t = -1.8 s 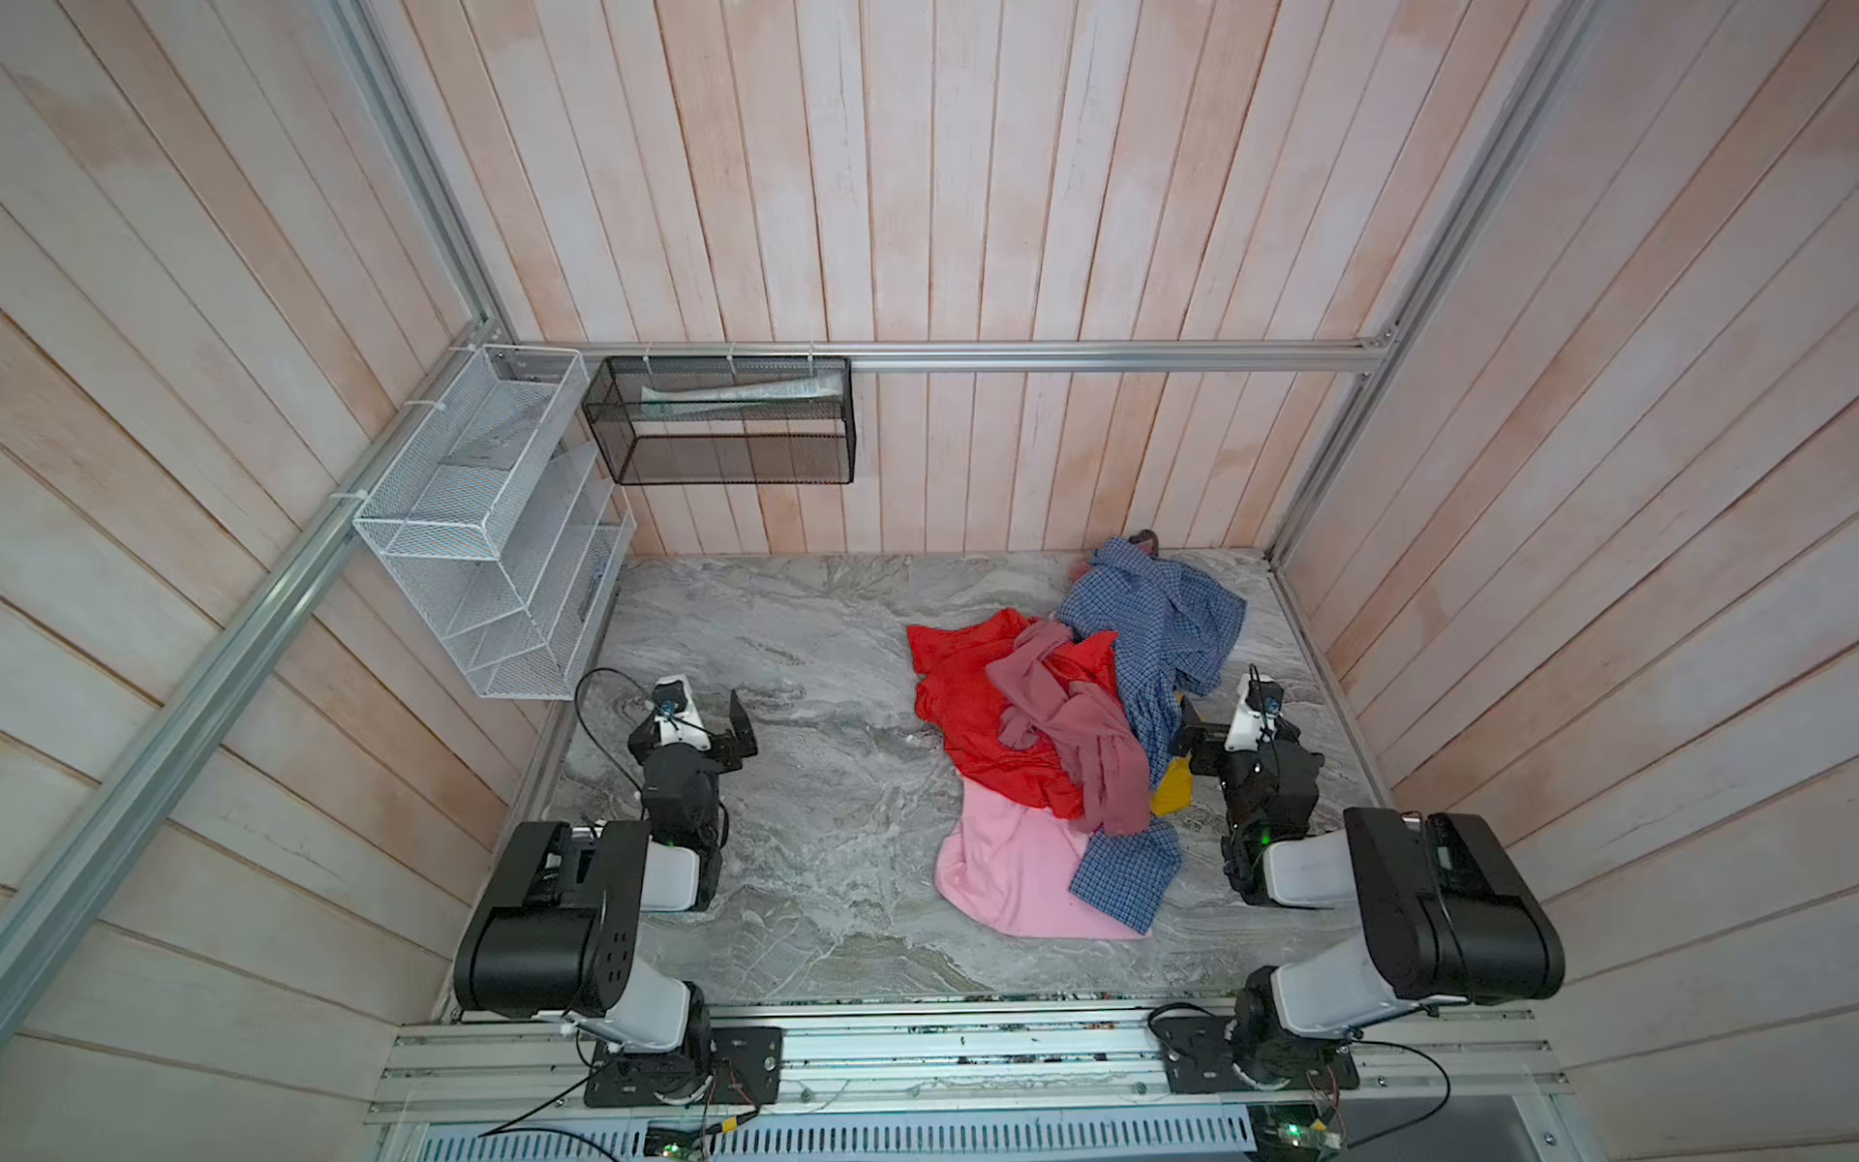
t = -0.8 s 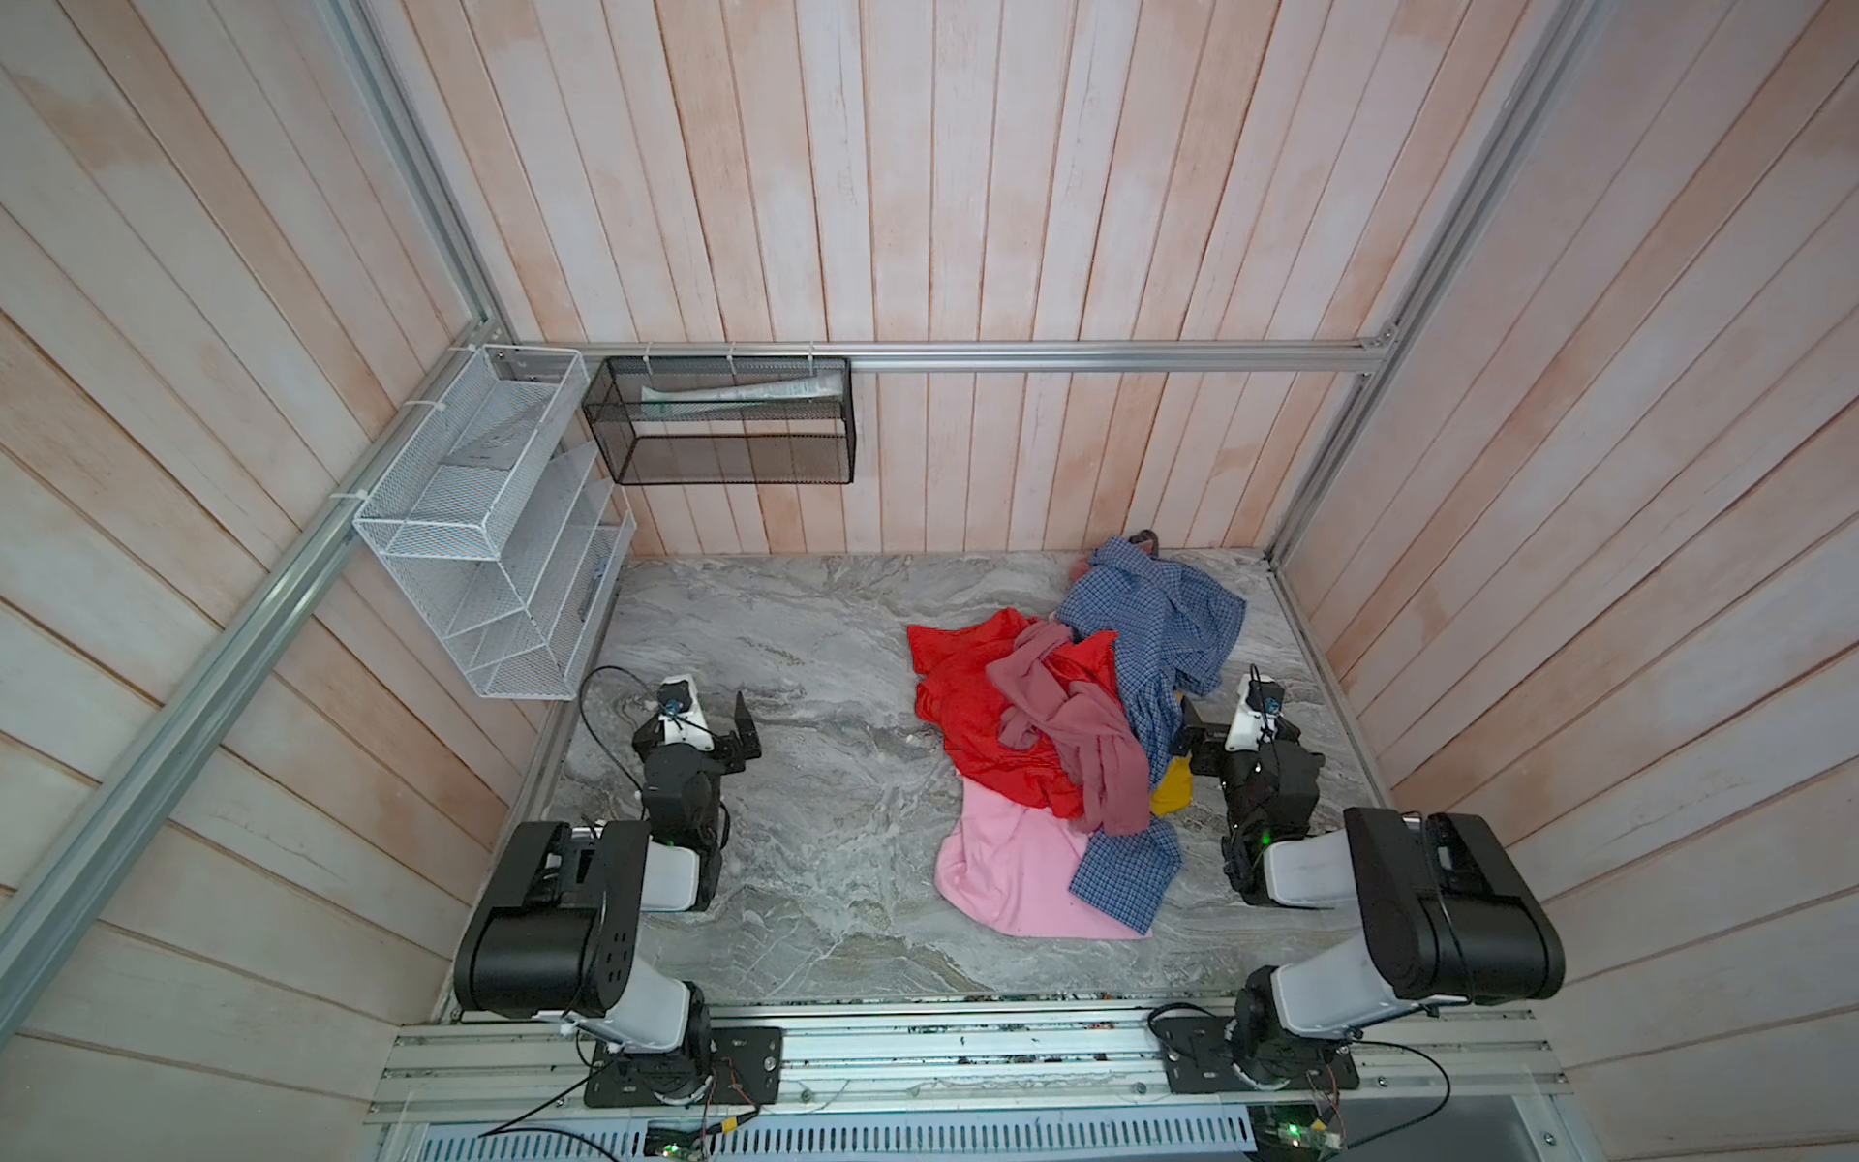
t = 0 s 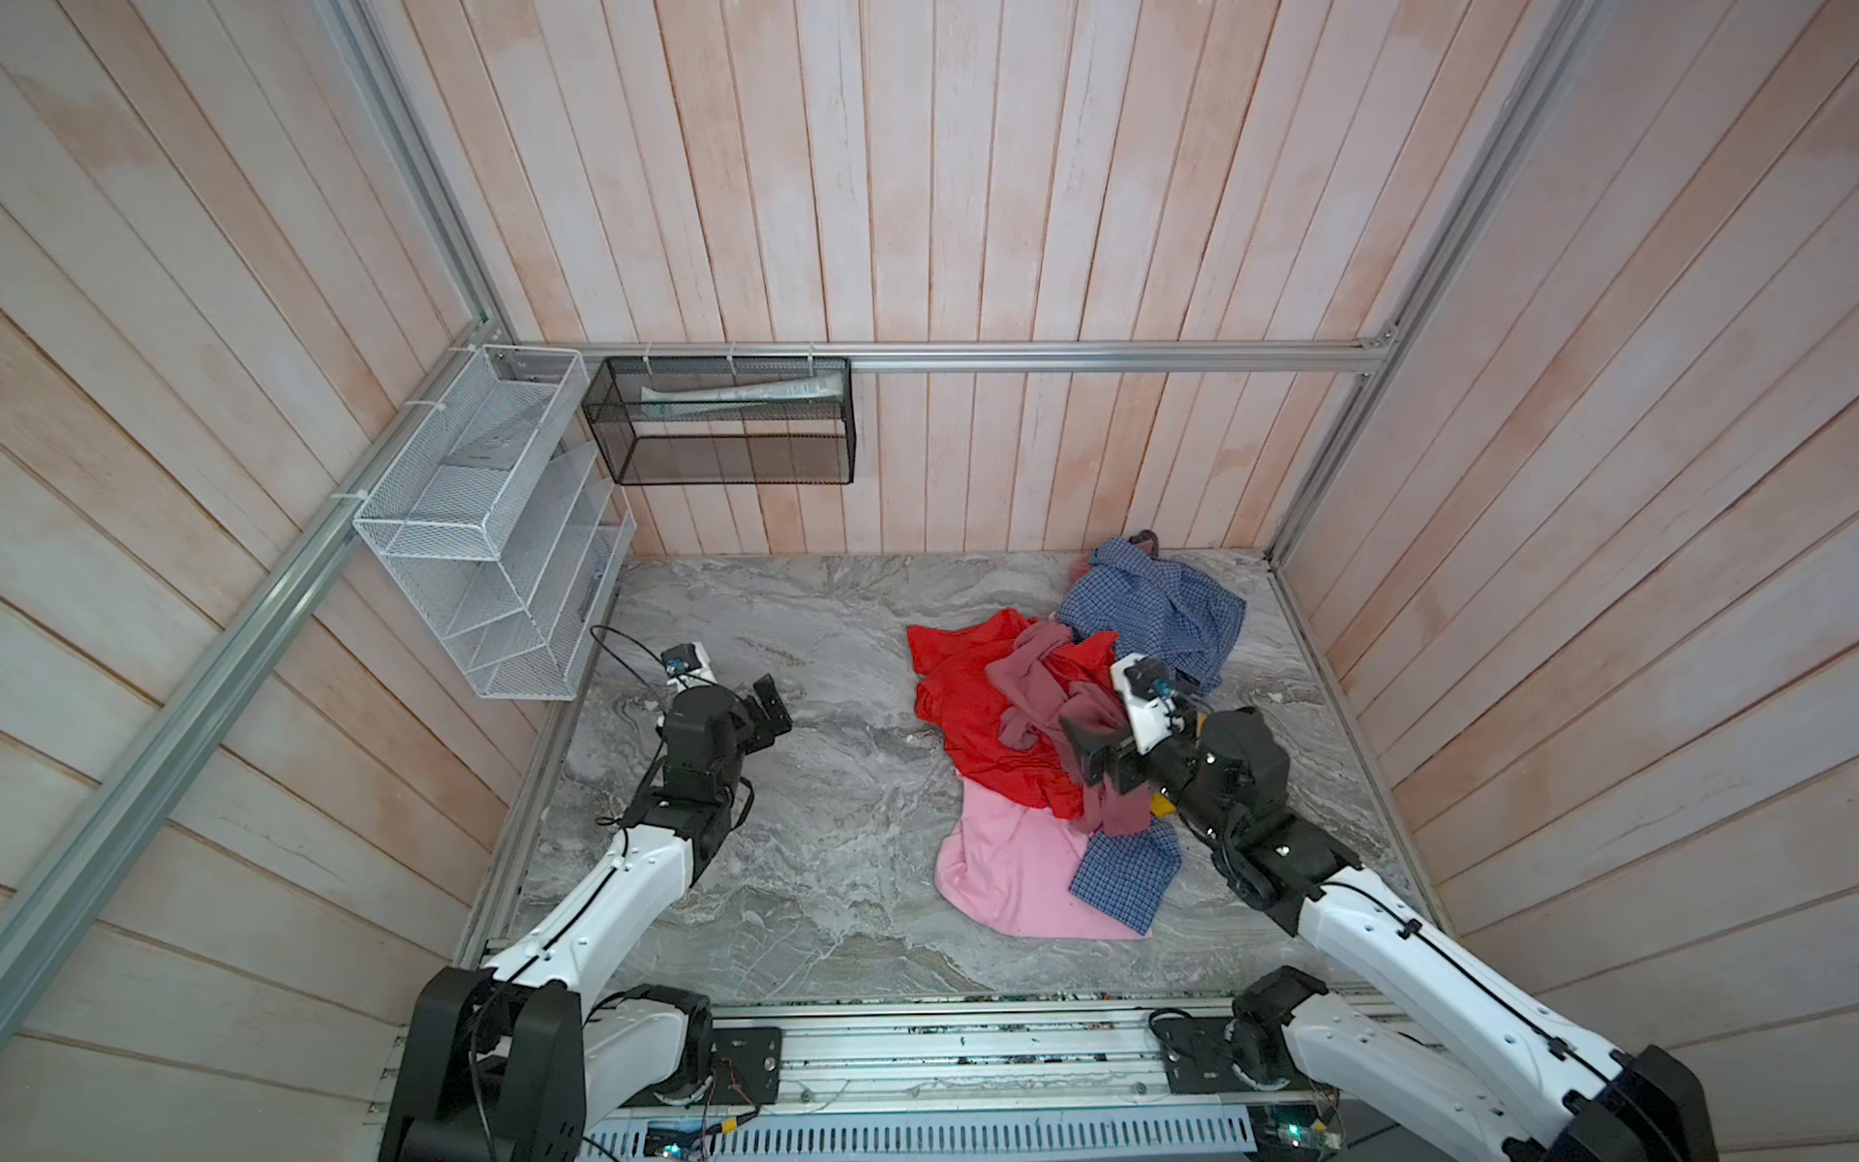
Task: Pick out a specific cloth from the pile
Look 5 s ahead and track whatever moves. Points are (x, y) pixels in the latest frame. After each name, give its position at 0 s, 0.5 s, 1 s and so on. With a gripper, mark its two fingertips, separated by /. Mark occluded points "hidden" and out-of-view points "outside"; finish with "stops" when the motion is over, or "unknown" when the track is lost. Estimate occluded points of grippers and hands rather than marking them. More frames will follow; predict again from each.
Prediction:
light pink cloth: (1025, 863) (1025, 863) (1025, 863) (1025, 863) (1025, 863) (1027, 858) (1018, 777) (1040, 687) (1078, 648) (1097, 661) (1125, 697)
red cloth: (1002, 706) (1002, 706) (1002, 706) (1002, 706) (1002, 706) (1002, 702) (1000, 688) (1015, 665) (1035, 647) (1045, 648) (1073, 666)
dusty rose cloth: (1078, 729) (1078, 729) (1078, 729) (1078, 729) (1078, 729) (1078, 727) (1083, 730) (1097, 735) (1110, 738) (1119, 743) (1153, 759)
yellow cloth: (1179, 767) (1179, 767) (1179, 767) (1179, 767) (1179, 767) (1179, 767) (1179, 767) (1179, 767) (1179, 767) (1183, 767) (1217, 767)
left gripper: (700, 677)/(767, 677) (692, 701)/(761, 699) (690, 712)/(760, 709) (691, 710)/(763, 706) (690, 706)/(761, 700) (685, 700)/(755, 694) (683, 697)/(752, 691) (690, 691)/(761, 686) (705, 684)/(776, 680) (732, 680)/(799, 677) (807, 669)/(869, 666)
right gripper: (1060, 723)/(1121, 700) (1009, 828)/(1056, 805) (977, 877)/(1013, 854) (967, 879)/(994, 859) (961, 872)/(979, 861) (962, 852)/(977, 846) (1010, 745)/(1021, 736) (1097, 627)/(1104, 616) (1169, 580)/(1175, 568) (1201, 617)/(1205, 604) (1231, 676)/(1233, 661)

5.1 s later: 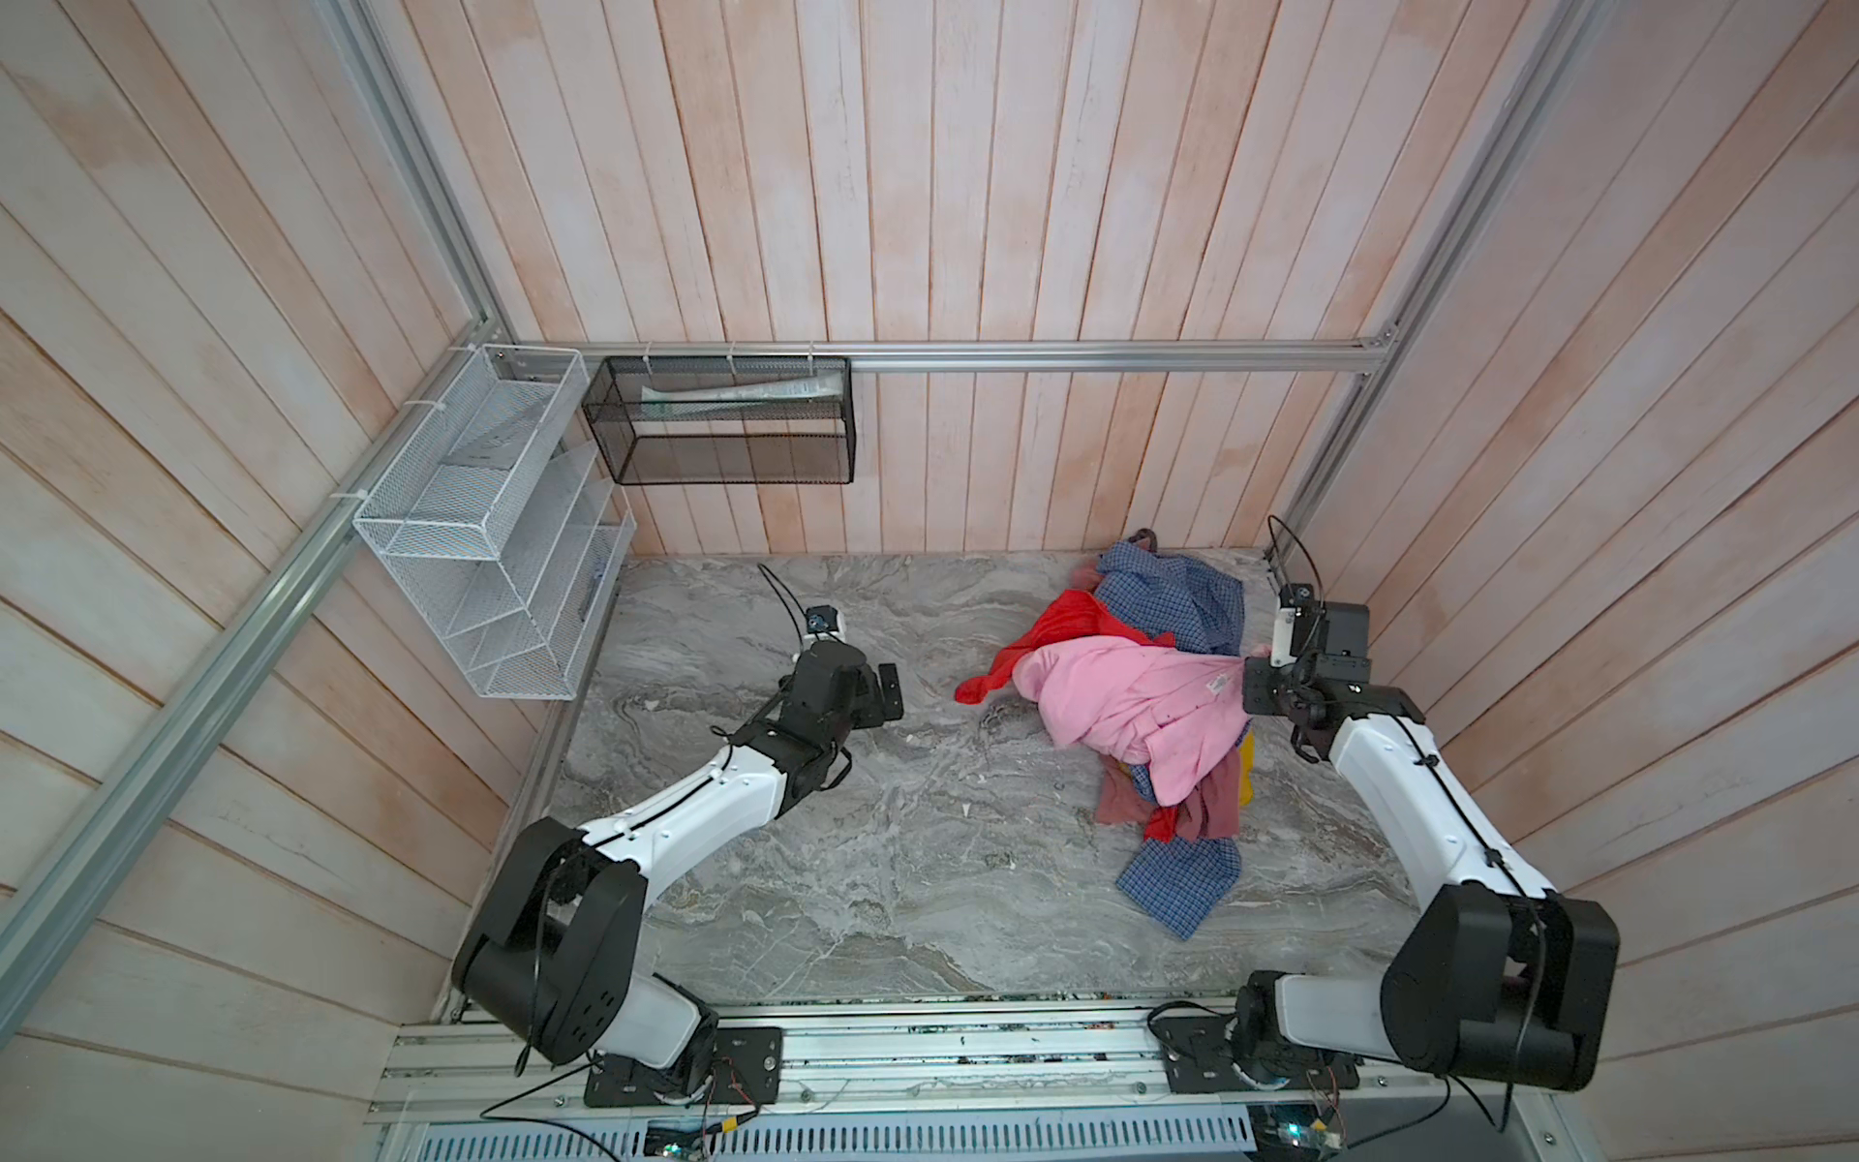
light pink cloth: (1136, 706) (1136, 722) (1136, 729) (1130, 732) (1127, 710) (1122, 682) (1102, 650) (1087, 642) (1046, 618) (1013, 597) (941, 581)
red cloth: (1083, 671) (1099, 685) (1108, 691) (1110, 689) (1115, 680) (1124, 688) (1102, 705) (1087, 700) (1099, 692) (1109, 688) (1095, 715)
dusty rose cloth: (1168, 764) (1176, 768) (1179, 770) (1179, 770) (1177, 767) (1176, 764) (1176, 764) (1176, 764) (1172, 764) (1171, 764) (1123, 761)
left gripper: (834, 665)/(892, 662) (984, 717)/(1011, 698) (1048, 724)/(1061, 701) (1040, 691)/(1052, 673) (1059, 632)/(1071, 617) (1090, 581)/(1099, 567) (1103, 510)/(1112, 496) (1093, 497)/(1102, 483) (1051, 460)/(1060, 446) (1024, 429)/(1032, 414) (954, 362)/(966, 348)
right gripper: (1240, 683)/(1243, 668) (1226, 695)/(1229, 680) (1217, 702)/(1221, 682) (1201, 706)/(1215, 672) (1186, 690)/(1214, 660) stops

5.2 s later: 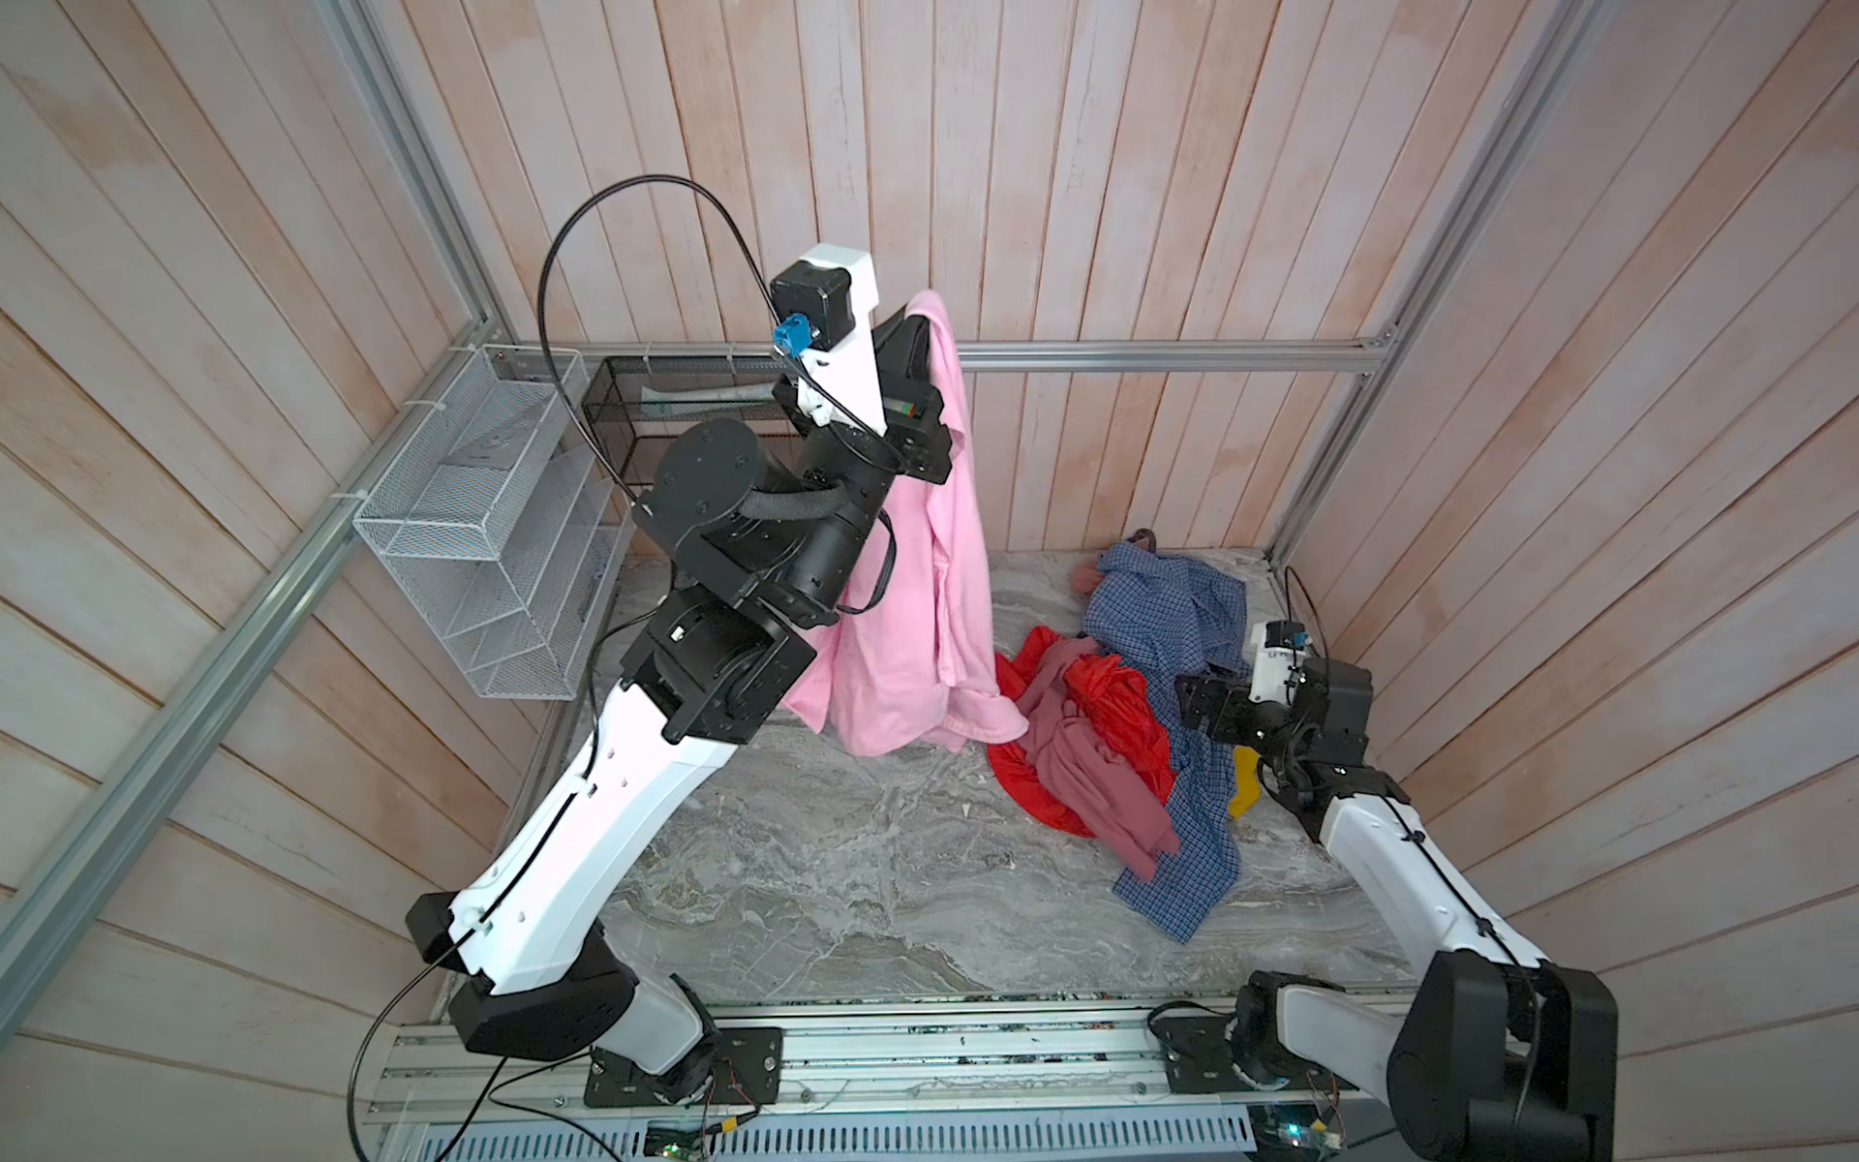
light pink cloth: (900, 575) (871, 594) (827, 651) (812, 656) (861, 695) (851, 717) (850, 720) (848, 718) (845, 718) (845, 717) (847, 701)
left gripper: (912, 325)/(927, 311) (858, 366)/(873, 355) (821, 498)/(836, 490) (788, 478)/(802, 471) (848, 536)/(862, 528) (865, 627)/(880, 626) (907, 699)/(926, 702) (918, 749)/(941, 752) (924, 767)/(947, 770) (920, 750)/(937, 752) (914, 710)/(929, 710)

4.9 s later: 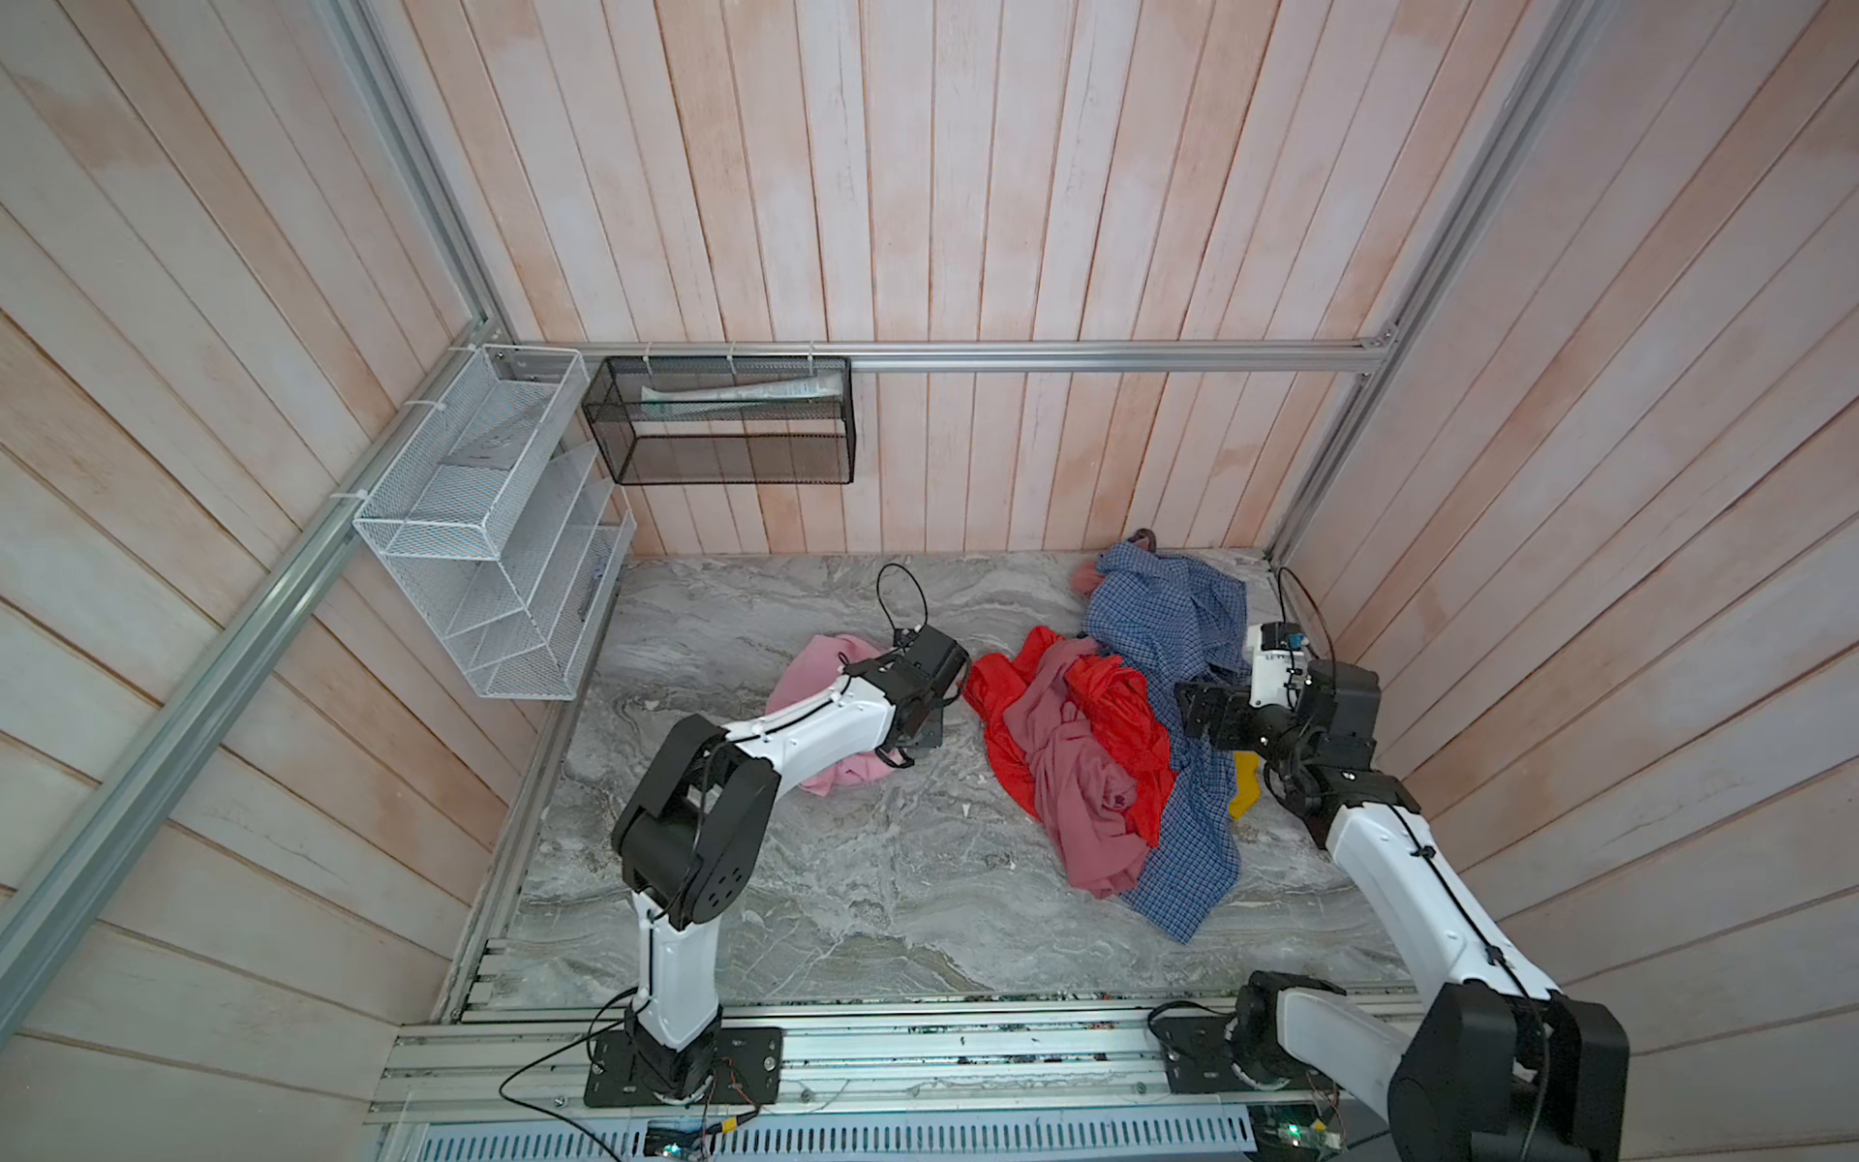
light pink cloth: (842, 712) (874, 630) (819, 546) (800, 573) (789, 594) (776, 651) (776, 660) (777, 669) (781, 684) (769, 661) (757, 643)
left gripper: (918, 732)/(932, 732) (892, 569)/(906, 566) (816, 456)/(831, 456) (787, 505)/(802, 505) (781, 558)/(796, 558) (779, 647)/(797, 647) (789, 669)/(813, 669) (776, 623)/(815, 624) (790, 681)/(825, 675) (793, 656)/(825, 648) (786, 639)/(820, 630)

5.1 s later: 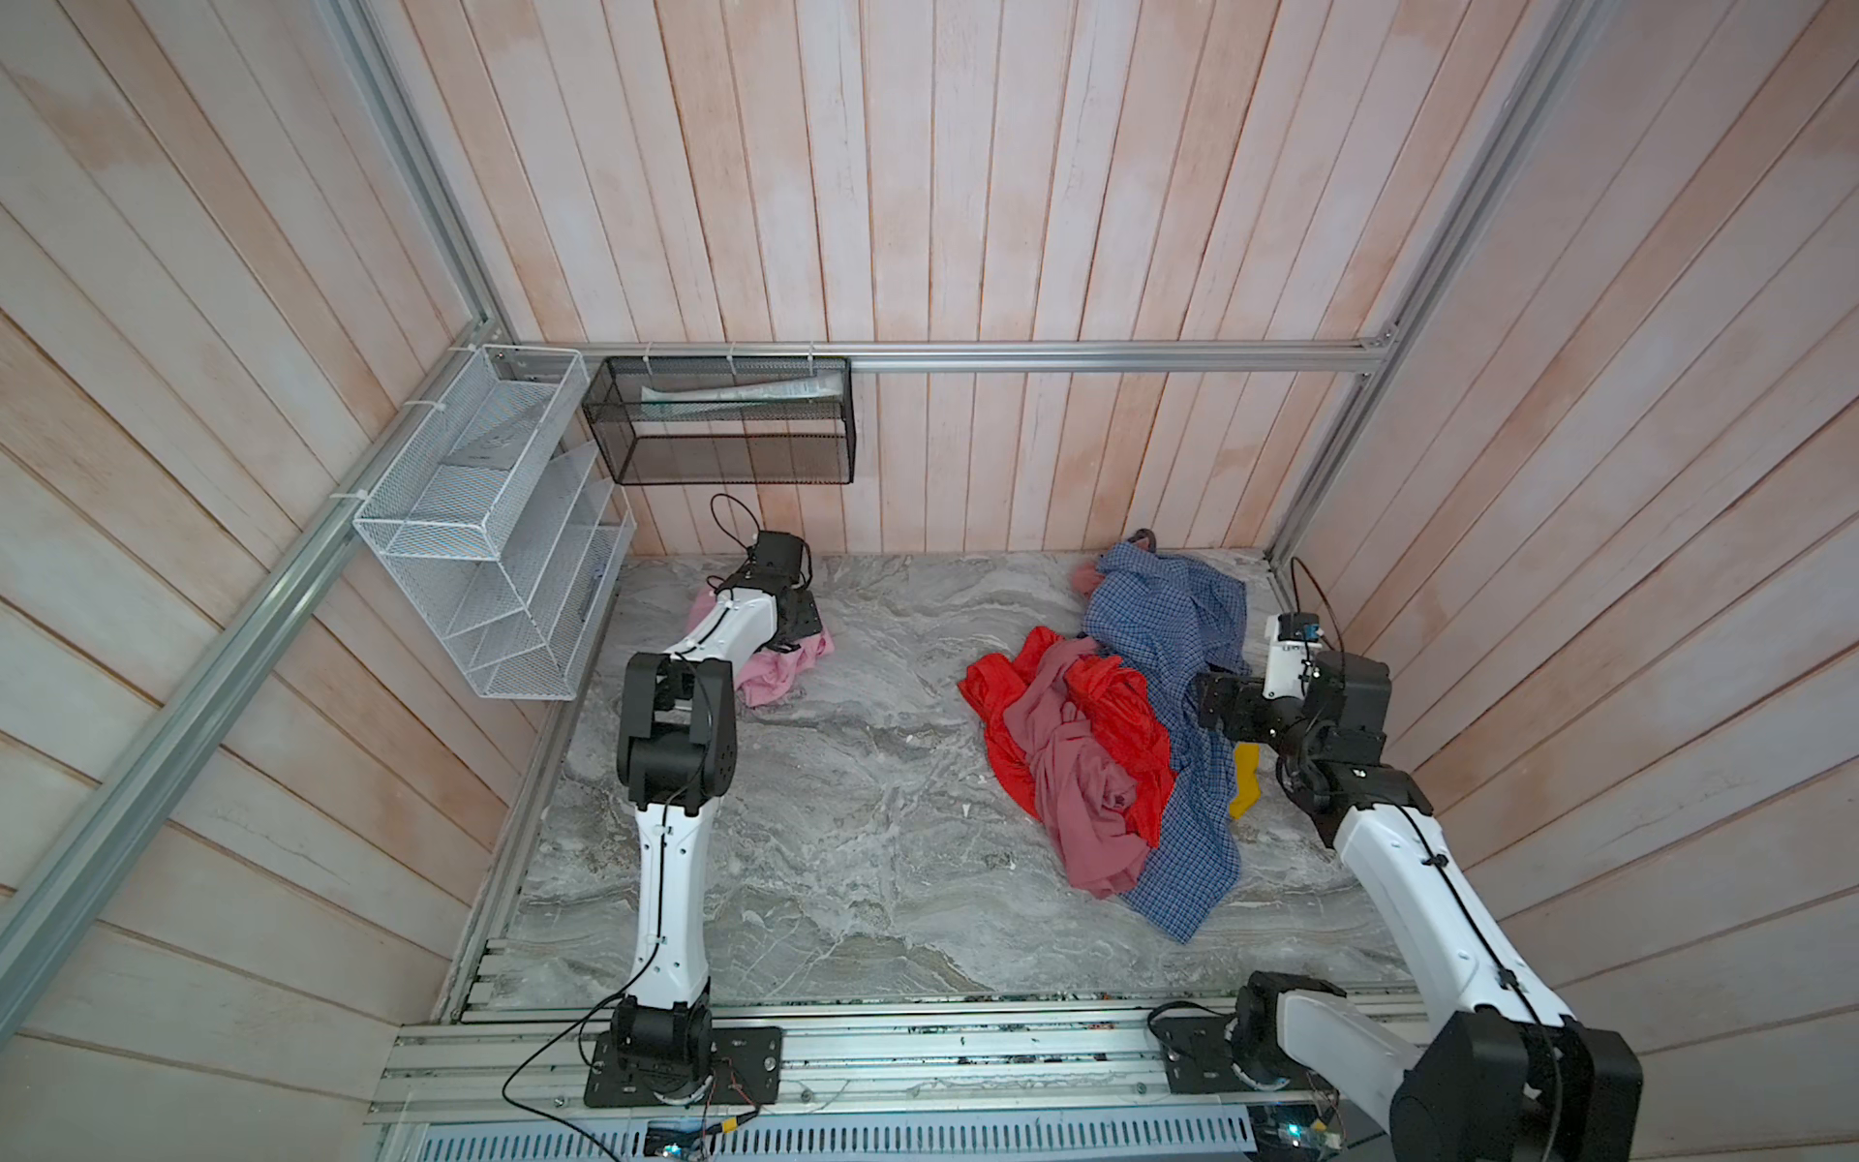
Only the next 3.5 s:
left gripper: (784, 636)/(819, 627) (779, 607)/(819, 604) (745, 613)/(802, 608) (696, 680)/(766, 676) (681, 690)/(753, 685) (665, 700)/(741, 694) stops
right gripper: (1188, 691)/(1220, 665) (1203, 688)/(1235, 665) (1205, 716)/(1260, 703) (1203, 720)/(1268, 712) (1194, 709)/(1261, 702) stops

